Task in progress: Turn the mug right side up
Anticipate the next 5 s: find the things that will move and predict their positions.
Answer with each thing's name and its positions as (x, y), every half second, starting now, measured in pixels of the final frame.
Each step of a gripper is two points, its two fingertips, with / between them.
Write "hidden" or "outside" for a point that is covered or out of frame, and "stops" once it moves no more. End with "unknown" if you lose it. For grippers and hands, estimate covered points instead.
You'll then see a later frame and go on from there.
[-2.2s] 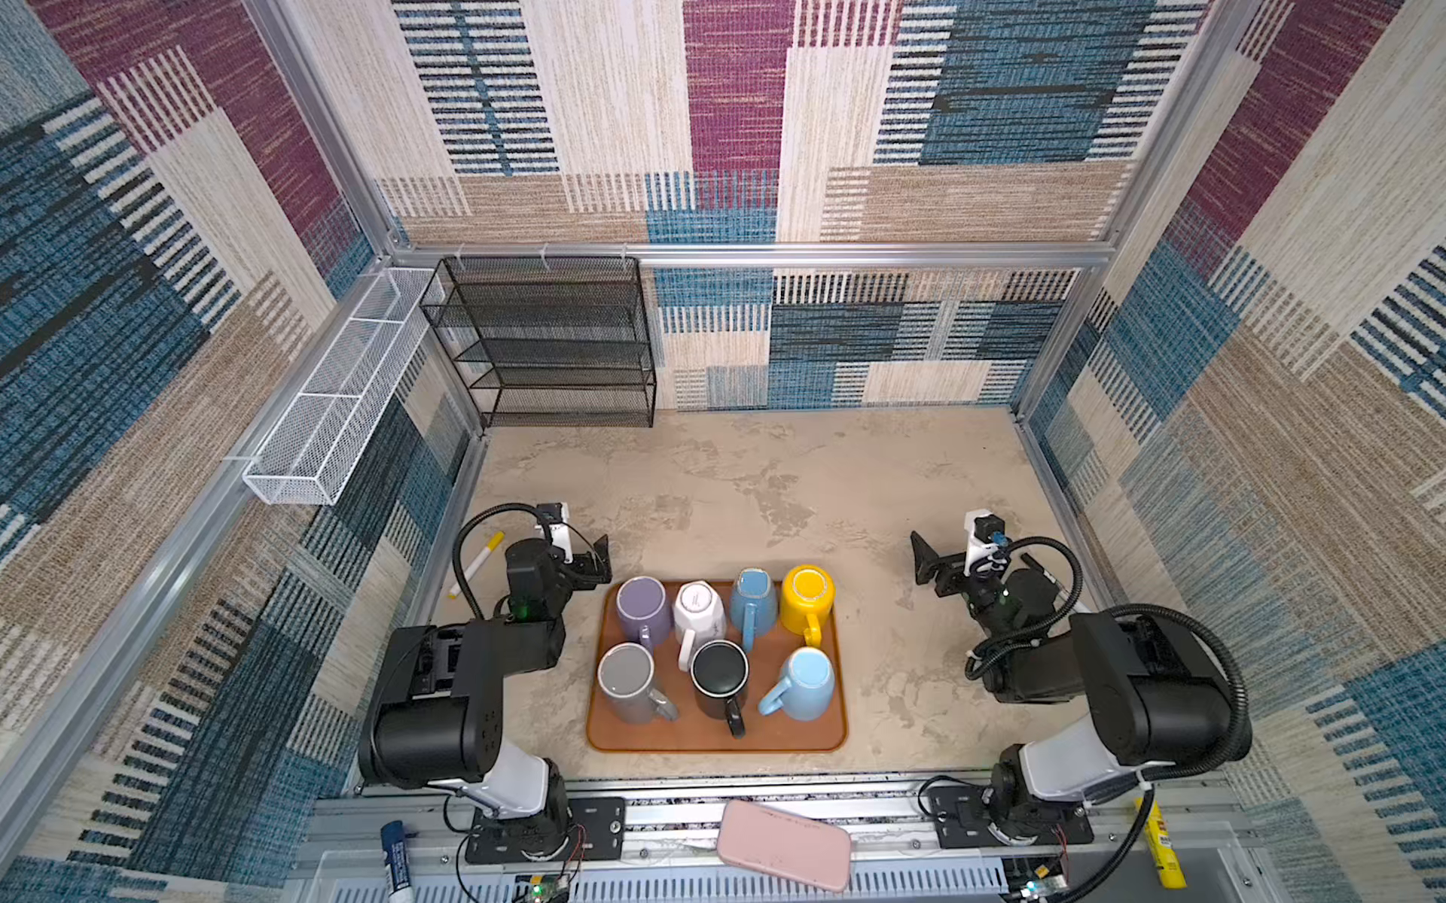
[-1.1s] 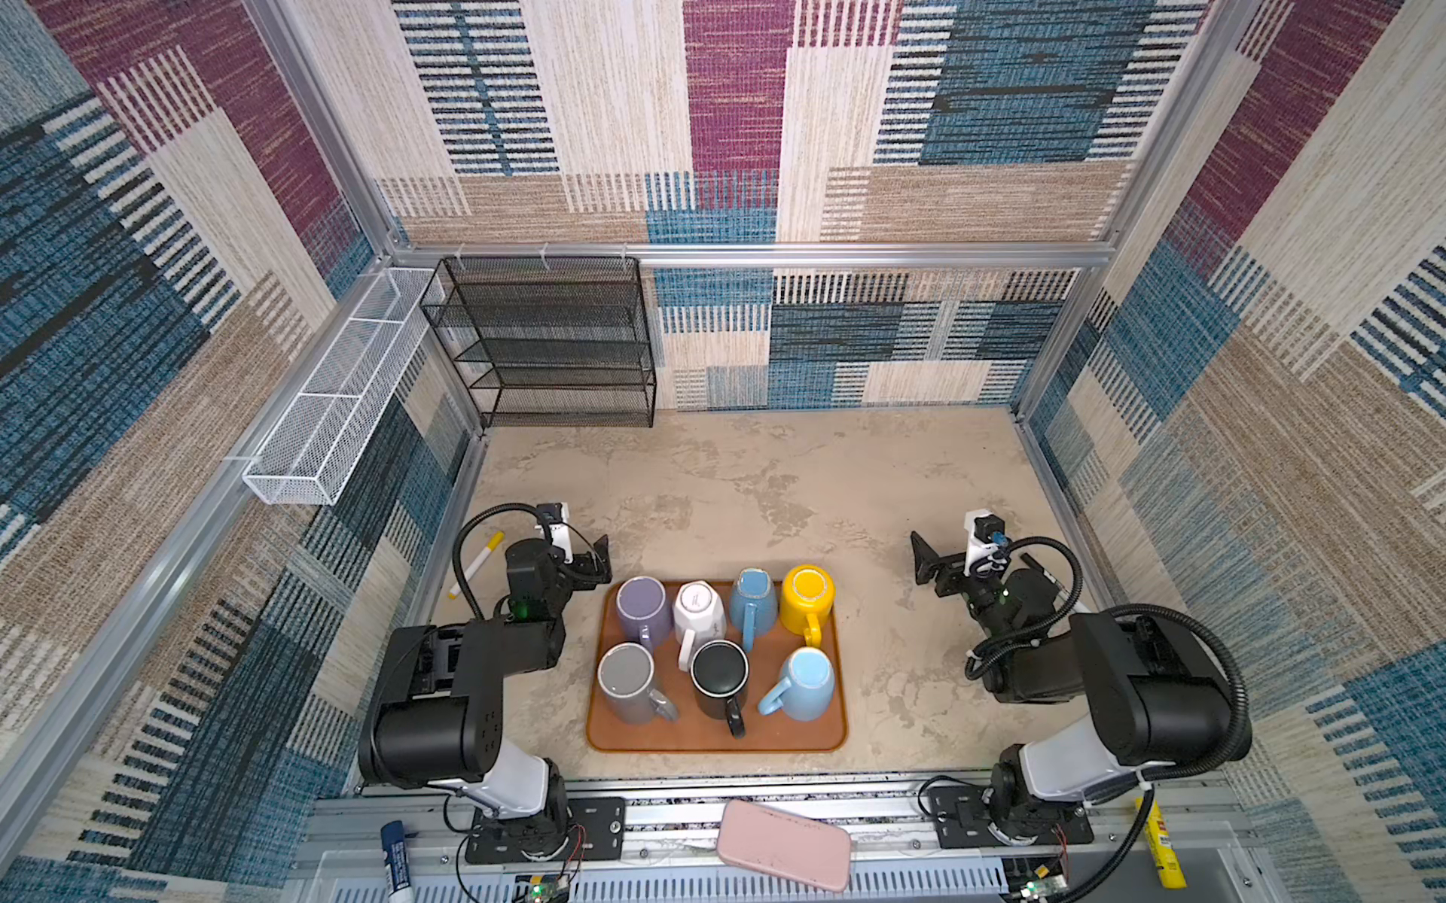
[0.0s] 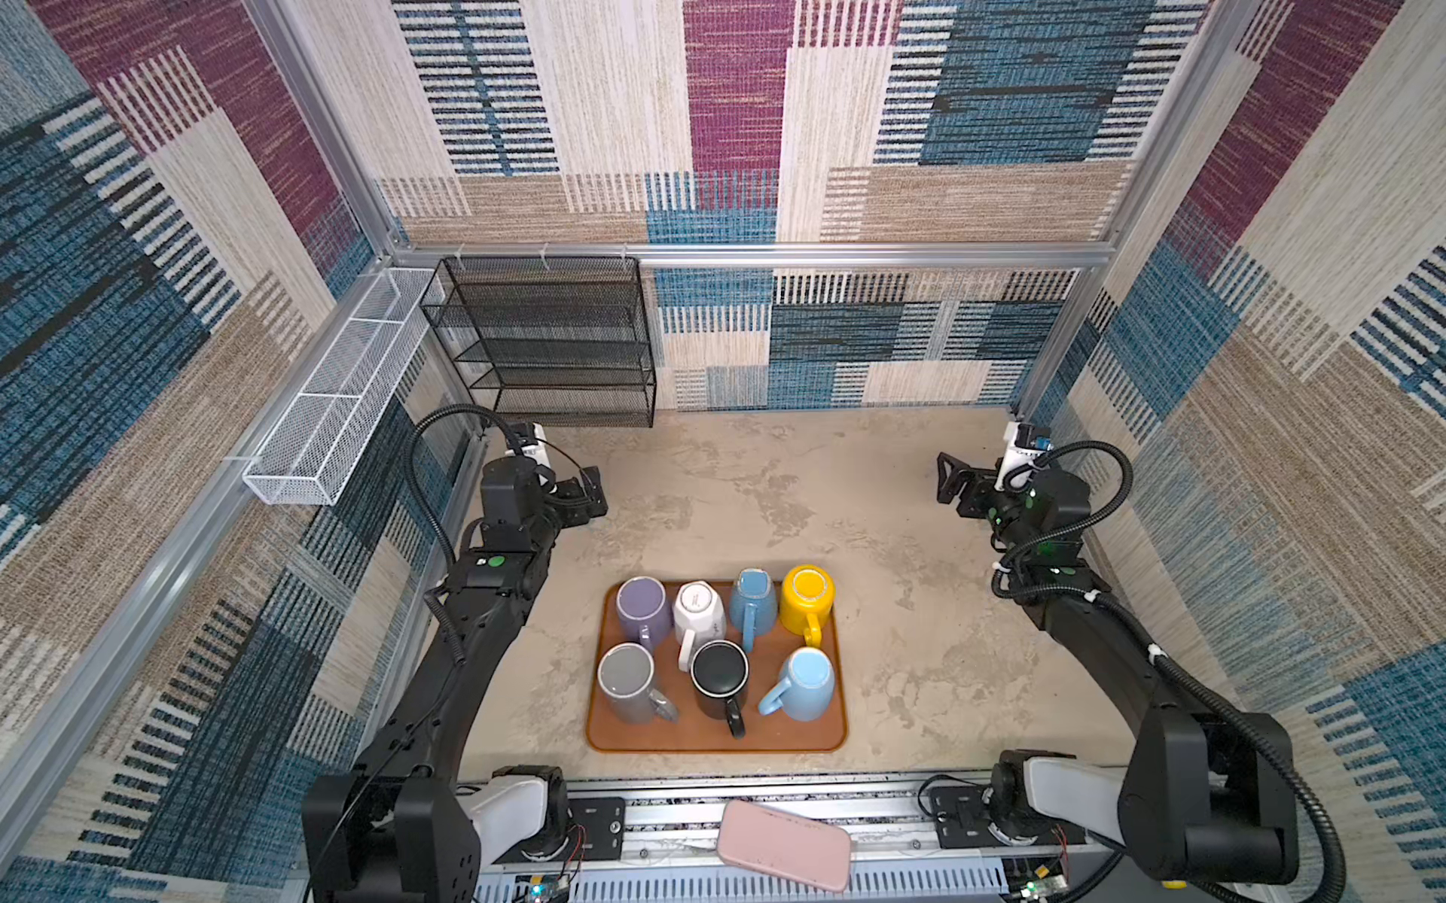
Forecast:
robot's left gripper: (538, 483)/(598, 471) (546, 499)/(608, 484) (589, 580)/(645, 567) (593, 661)/(646, 639) (607, 708)/(659, 678) (627, 702)/(675, 679) (613, 712)/(656, 695) (622, 714)/(655, 703) (628, 717)/(649, 708) (629, 712)/(643, 706) (635, 704)/(637, 703)
robot's right gripper: (941, 456)/(995, 462) (908, 438)/(959, 437) (861, 464)/(907, 461) (834, 466)/(877, 463) stops

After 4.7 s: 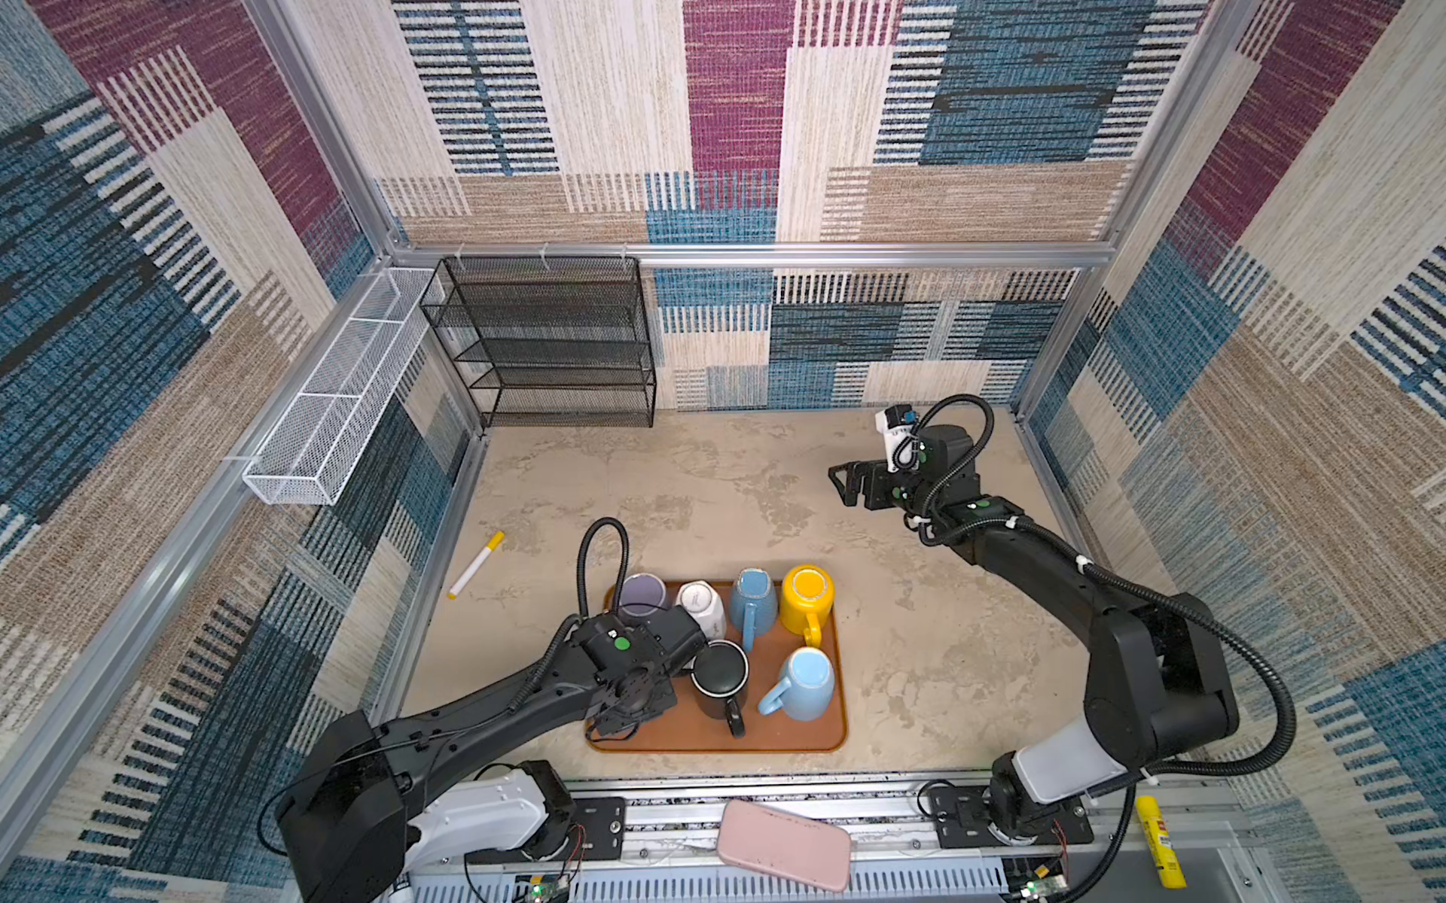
gray mug: hidden hidden hidden hidden (651, 619) (668, 588) (704, 502) (721, 405) (736, 375) (761, 374) (770, 377)
robot's left gripper: (630, 710)/(643, 704) (633, 703)/(638, 701) (636, 692)/(641, 690) (634, 679)/(639, 678) (643, 651)/(648, 650) (658, 614)/(663, 613) (700, 531)/(704, 530) (724, 436)/(726, 434) (735, 407)/(737, 406) (763, 411)/(764, 410) (769, 415)/(770, 414)
robot's right gripper: (830, 472)/(876, 468) (831, 470)/(876, 466) (830, 473)/(875, 468) (829, 477)/(873, 472) (827, 479)/(872, 475) (827, 479)/(871, 475) (821, 472)/(863, 471) (806, 444)/(836, 448) (795, 418)/(802, 421) (773, 415)/(774, 416) (777, 410)/(776, 411)

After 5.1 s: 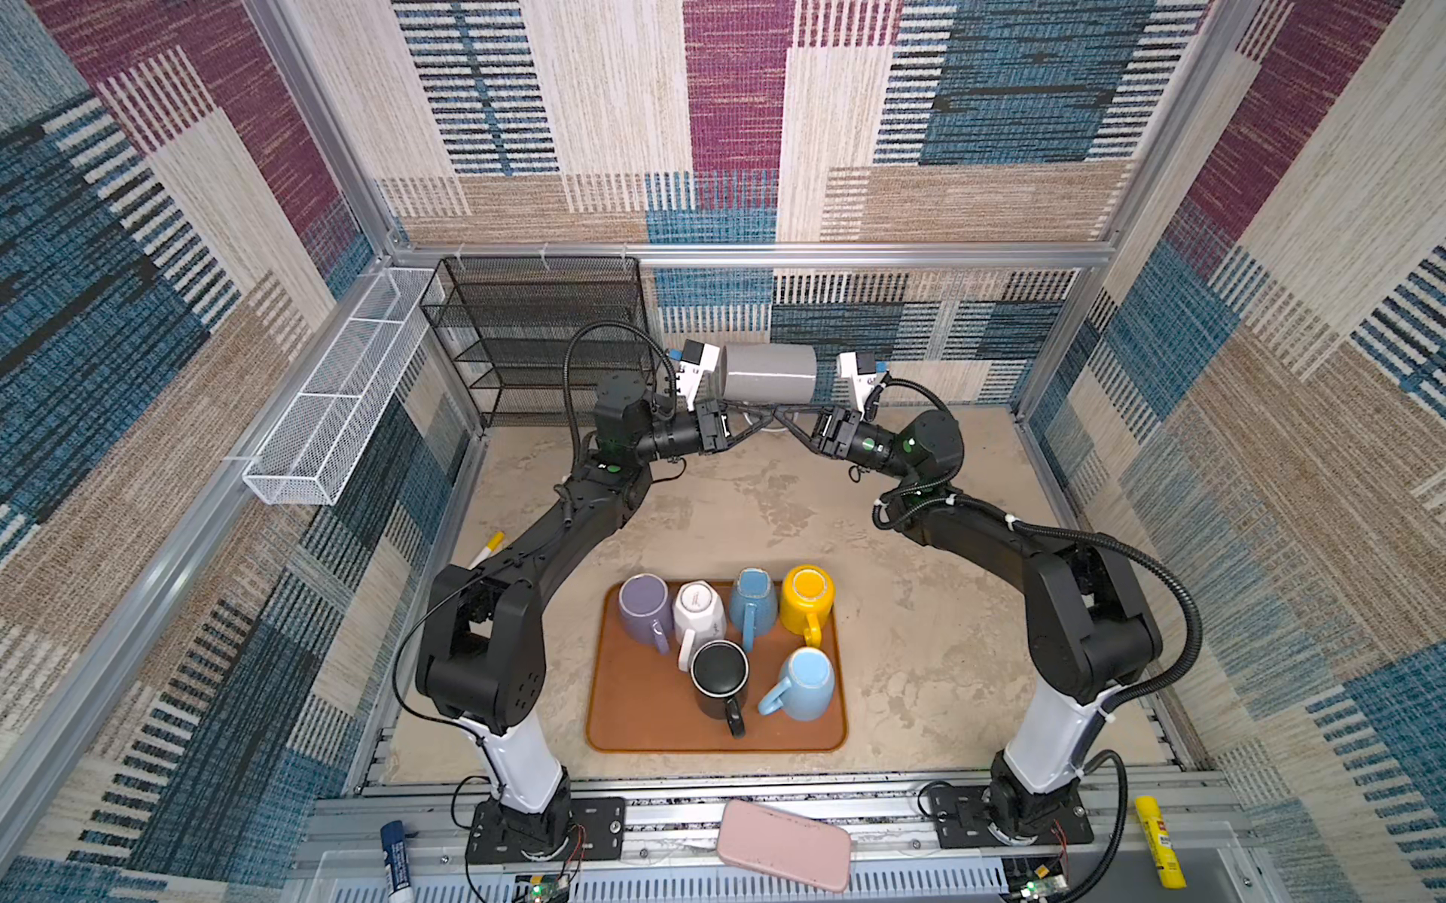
gray mug: (770, 377) (770, 378) (780, 381) (803, 386) (827, 391) (849, 402) (875, 426) (889, 447) (893, 457) stops
robot's left gripper: (771, 416)/(772, 415) (774, 416)/(777, 415) (759, 426)/(774, 421) (733, 448)/(758, 442) (707, 470)/(741, 467) (690, 481)/(726, 481) (673, 486)/(710, 485) (663, 490)/(702, 489) (659, 493)/(698, 493) (654, 496)/(697, 495) (644, 499)/(689, 498)
robot's right gripper: (777, 410)/(775, 411) (778, 410)/(777, 411) (791, 412)/(791, 412) (814, 412)/(816, 413) (833, 419)/(838, 420) (855, 429)/(861, 429) (881, 438)/(888, 439) (897, 467)/(904, 467) (898, 481)/(905, 480) stops

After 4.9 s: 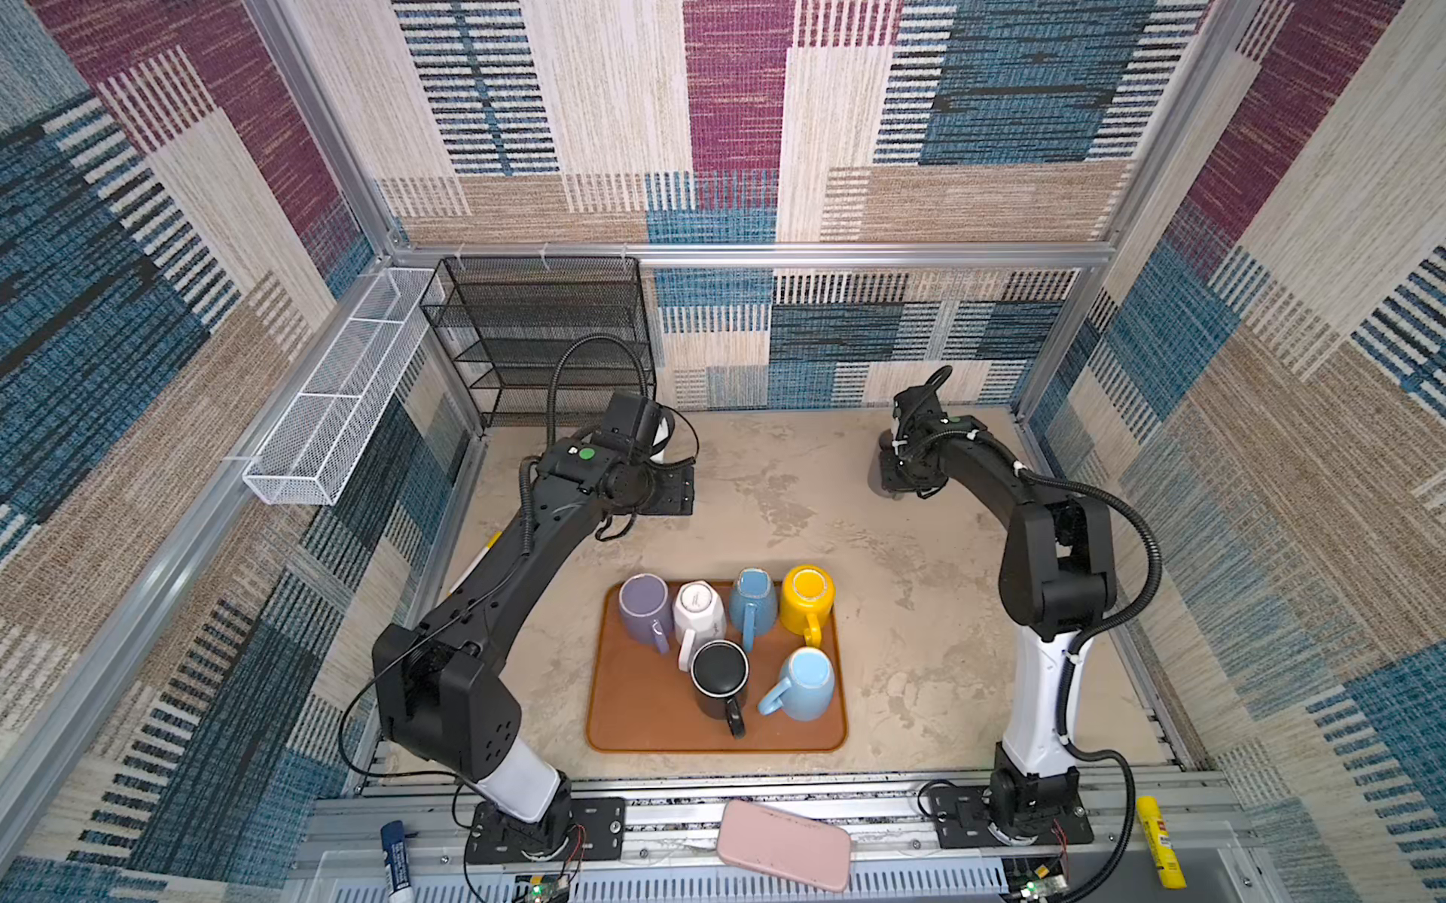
robot's left gripper: (649, 497)/(693, 496) (628, 515)/(674, 515) (600, 576)/(642, 574) (590, 657)/(623, 652) (594, 685)/(622, 678) (596, 687)/(621, 680) (599, 688)/(620, 681) (600, 687)/(620, 681) (585, 677)/(606, 671) (591, 687)/(603, 683) (598, 685)/(604, 683)
robot's right gripper: (894, 483)/(905, 482) (893, 474)/(914, 473) (900, 458)/(919, 458) (903, 454)/(916, 454) (862, 518)/(871, 517) (834, 609)/(840, 609) (830, 635)/(839, 635) stops

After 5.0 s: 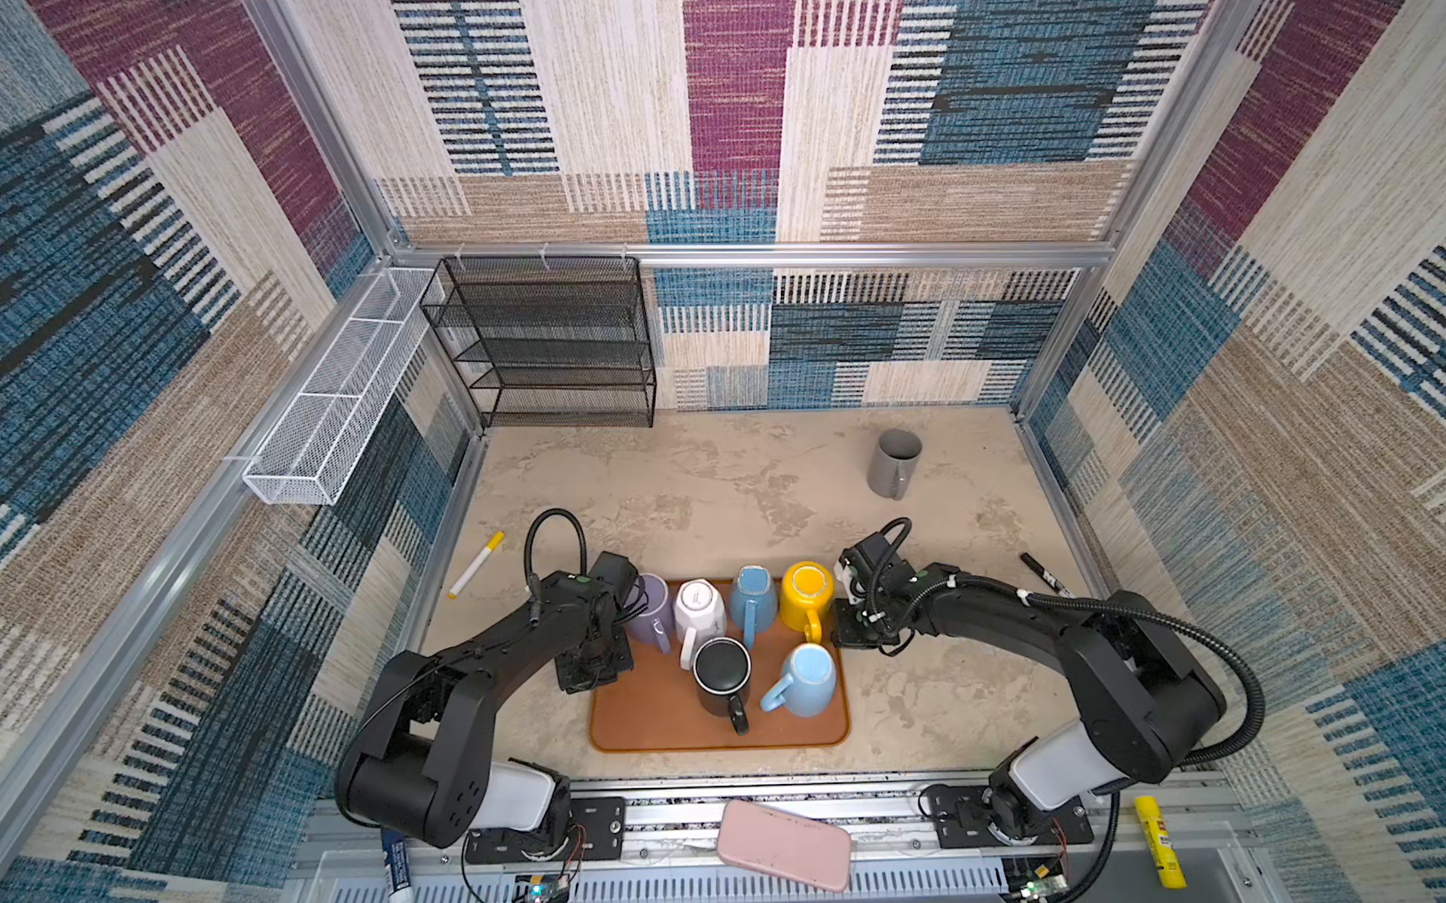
yellow mug: (807, 598) (823, 574) (833, 563) (840, 555) (835, 553) (834, 553) (834, 553) (834, 553) (834, 552) (835, 547) (838, 525)
brown tray: (719, 664) (742, 642) (754, 627) (761, 616) stops
purple mug: (648, 610) (670, 592) (682, 579) (689, 568) stops
white mug: (698, 616) (720, 596) (731, 583) stops
slim blue mug: (752, 600) (770, 579) (781, 566) stops
black mug: (723, 680) (749, 656) (759, 639) (766, 628) stops
light blue mug: (804, 680) (826, 654) (835, 640) stops
robot's left gripper: (599, 684)/(605, 682) (626, 659)/(630, 658) (641, 639)/(651, 637) (657, 603)/(676, 598) (645, 584)/(667, 579) (642, 557)/(663, 552) (647, 533)/(668, 529) (651, 530)/(671, 526) stops
robot's right gripper: (832, 639)/(834, 639) (849, 614)/(851, 614) (856, 593)/(858, 593) (858, 586)/(867, 586) (859, 553)/(879, 554) (837, 549)/(858, 549) (829, 570)/(850, 570) (830, 571)/(847, 571) (836, 572)/(846, 571) (838, 568)/(848, 567) (843, 543)/(852, 542)

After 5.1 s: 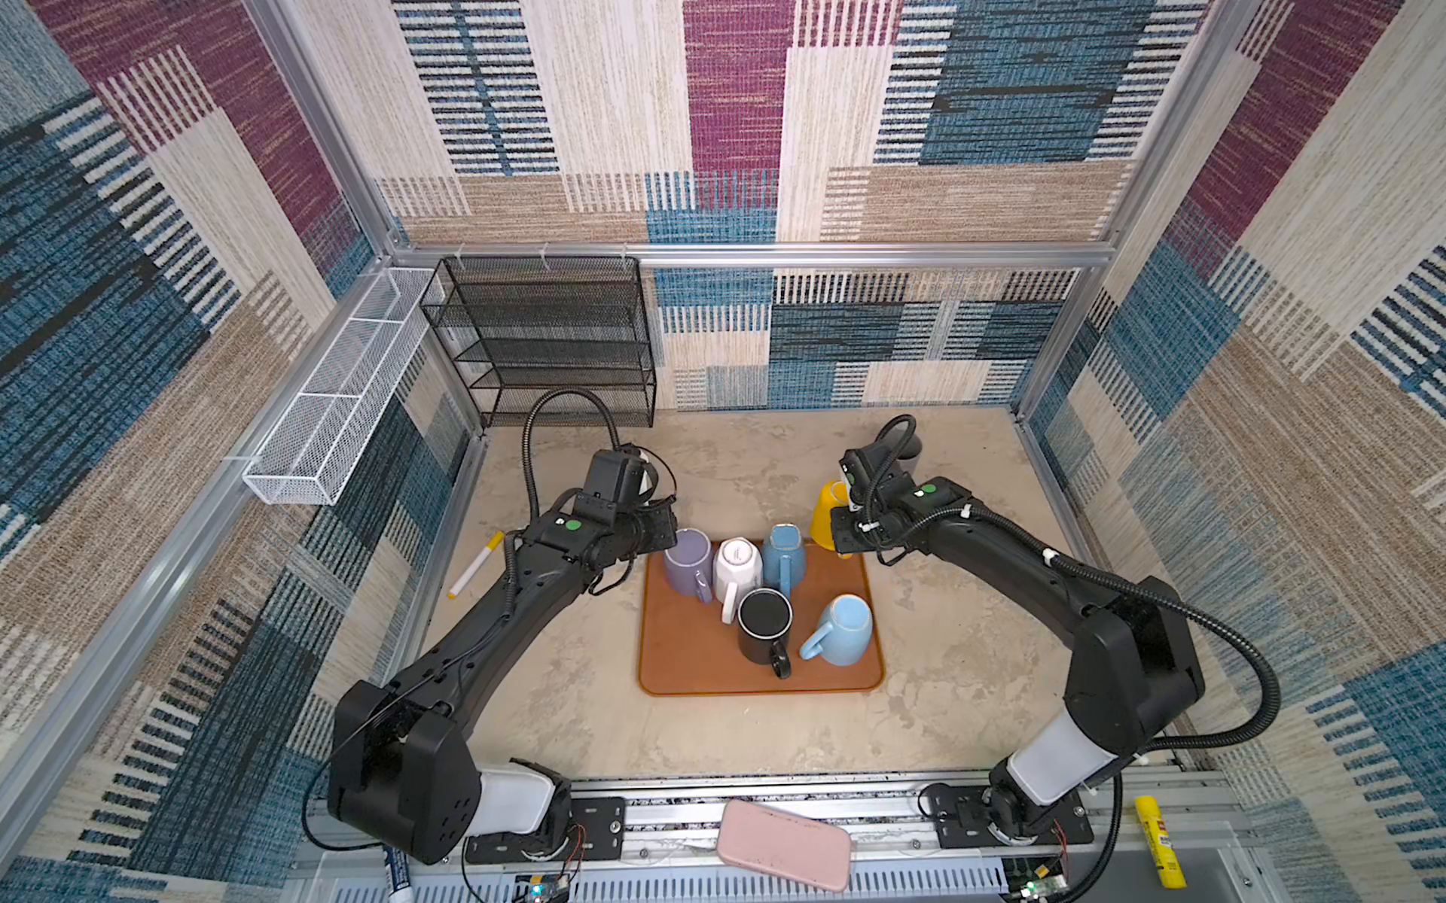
yellow mug: (838, 517) (834, 463) (795, 429) (774, 415) (761, 406) (759, 402) (758, 399) (756, 396) (759, 394) stops
robot's left gripper: (657, 526)/(675, 522) (674, 499)/(693, 495) (710, 477)/(727, 474) (743, 465)/(757, 465) (756, 451)/(766, 452) (758, 446)/(762, 447) (754, 438)/(758, 439) (755, 433)/(757, 434) (753, 429)/(756, 429) stops
robot's right gripper: (842, 534)/(851, 533) (839, 483)/(847, 483) (807, 455)/(813, 454) (786, 438)/(790, 436) (780, 436)/(783, 434) (769, 439)/(771, 437) (763, 442)/(764, 441) (762, 438)/(763, 436) (761, 439)/(763, 437) (766, 442)/(769, 439) (794, 441)/(799, 439)

